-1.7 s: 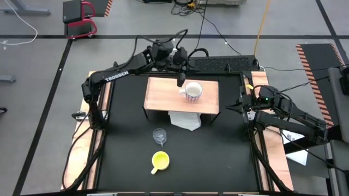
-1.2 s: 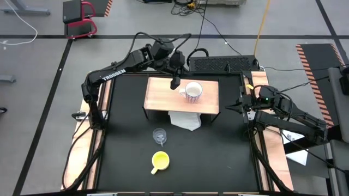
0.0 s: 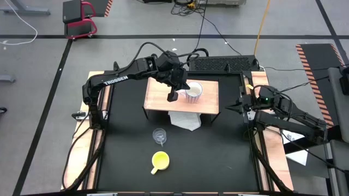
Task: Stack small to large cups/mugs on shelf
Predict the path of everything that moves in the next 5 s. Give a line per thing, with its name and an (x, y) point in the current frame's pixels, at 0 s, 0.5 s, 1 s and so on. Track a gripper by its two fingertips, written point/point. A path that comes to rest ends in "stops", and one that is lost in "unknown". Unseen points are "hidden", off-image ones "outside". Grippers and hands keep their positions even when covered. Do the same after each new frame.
white patterned mug: (193, 92) (193, 92) (193, 92) (193, 92) (193, 92) (193, 92) (193, 92) (192, 91) (192, 90) (191, 89) (187, 85)
left gripper: (190, 88)/(190, 89) (191, 87)/(189, 93) (192, 86)/(189, 96) (193, 89)/(191, 99) (194, 90)/(191, 100) (194, 90)/(191, 100) (194, 91)/(192, 99) (193, 94)/(193, 97) (193, 94)/(193, 96) (192, 92)/(192, 95) (189, 88)/(188, 91)

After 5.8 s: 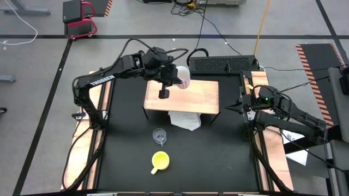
white patterned mug: (181, 77) (173, 79) (162, 77) (156, 78) (157, 79) (157, 79) (156, 79) (156, 81) (158, 84) (157, 85) (159, 88)
left gripper: (182, 81)/(182, 83) (174, 83)/(173, 85) (163, 81)/(162, 83) (158, 82)/(158, 84) (160, 82)/(161, 84) (162, 80)/(163, 82) (161, 80)/(162, 82) (161, 80)/(162, 82) (163, 85)/(164, 86) (162, 87)/(163, 88) (162, 89)/(164, 91)

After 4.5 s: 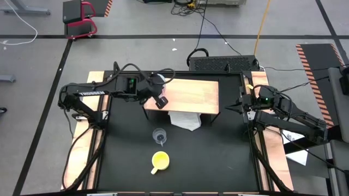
white patterned mug: (157, 85) (159, 88) (159, 89) (159, 89) (159, 90) (159, 92) stops
left gripper: (162, 87)/(163, 88) (162, 89)/(164, 91) (162, 90)/(164, 91) (162, 90)/(164, 92) (162, 91)/(164, 92) (163, 92)/(164, 94) (162, 92)/(165, 95) (161, 92)/(165, 97) (160, 90)/(165, 96) (158, 87)/(163, 94) (156, 84)/(161, 91)

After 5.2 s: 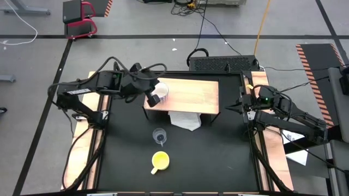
left gripper: (155, 83)/(160, 90) (146, 83)/(149, 88) (138, 83)/(138, 85) (133, 89)/(132, 90) (130, 97)/(130, 98) (129, 102)/(129, 103) (129, 105)/(129, 106) (131, 108)/(131, 110) (134, 112)/(134, 113) (137, 116)/(137, 117) (137, 123)/(136, 124)

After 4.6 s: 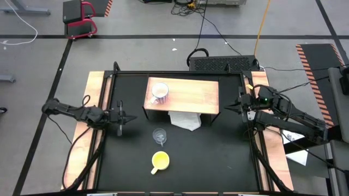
left gripper: (137, 117)/(137, 118) (137, 124)/(136, 126) (138, 128)/(138, 130) (141, 132)/(141, 133) (143, 140)/(143, 142) (149, 145)/(147, 146) (158, 150)/(157, 152) (163, 155)/(162, 156) (162, 155)/(161, 157) (160, 155)/(158, 157) (158, 158)/(154, 162)

